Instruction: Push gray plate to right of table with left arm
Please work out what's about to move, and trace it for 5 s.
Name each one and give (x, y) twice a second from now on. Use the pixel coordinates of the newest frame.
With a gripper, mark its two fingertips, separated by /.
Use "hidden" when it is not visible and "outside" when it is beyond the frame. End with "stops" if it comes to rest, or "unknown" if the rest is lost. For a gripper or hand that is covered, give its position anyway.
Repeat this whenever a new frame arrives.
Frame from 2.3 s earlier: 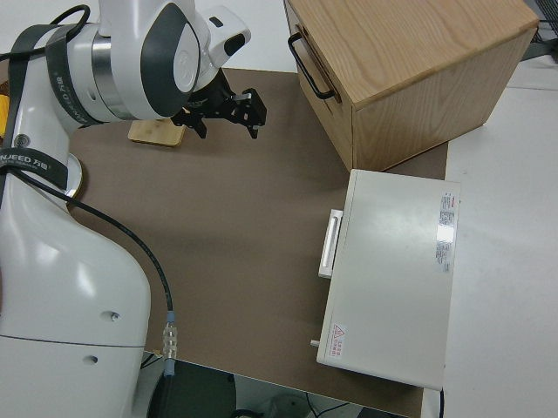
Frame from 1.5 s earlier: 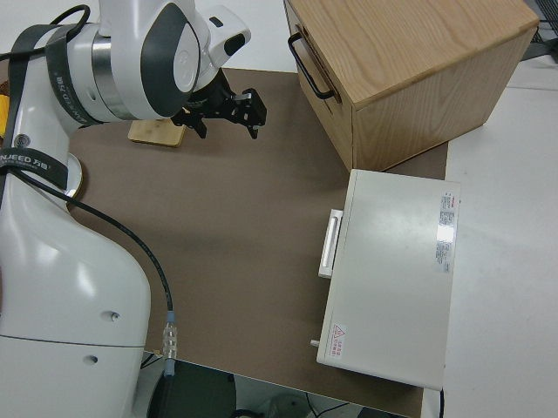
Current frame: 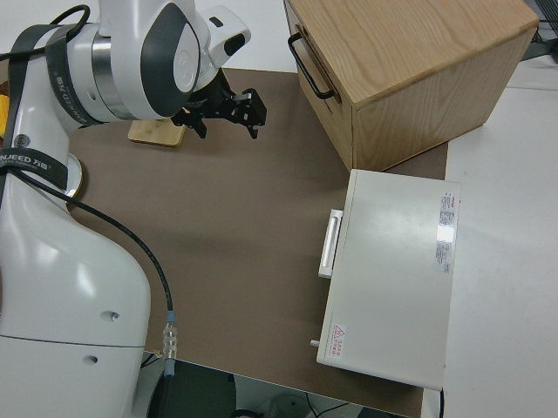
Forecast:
gray plate: (51, 179) (51, 179) (51, 179) (51, 179) (51, 179) (51, 179) (51, 179) (50, 179) (52, 181) (62, 187) (85, 194)
left gripper: outside outside (12, 167)/(10, 181) (21, 170)/(19, 184) (26, 173)/(23, 185) (26, 176)/(25, 184) (26, 178)/(25, 184) (24, 178)/(23, 184) (26, 179)/(26, 185) (37, 184)/(36, 190) (60, 190)/(59, 196)

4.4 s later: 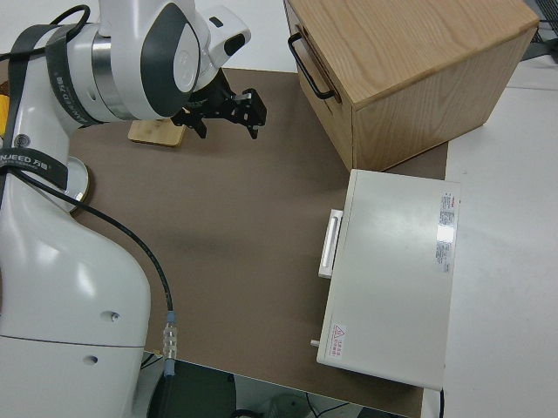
gray plate: (58, 185) (80, 192) (105, 200) (141, 207) (176, 215) (204, 224) (219, 231) stops
left gripper: (32, 183)/(31, 189) (55, 189)/(54, 195) (80, 195)/(79, 201) (114, 204)/(113, 210) (149, 213)/(147, 219) (176, 222)/(174, 228) (192, 228)/(188, 235) (200, 226)/(189, 234) (190, 216)/(176, 224) (167, 203)/(155, 210) (112, 184)/(102, 193)

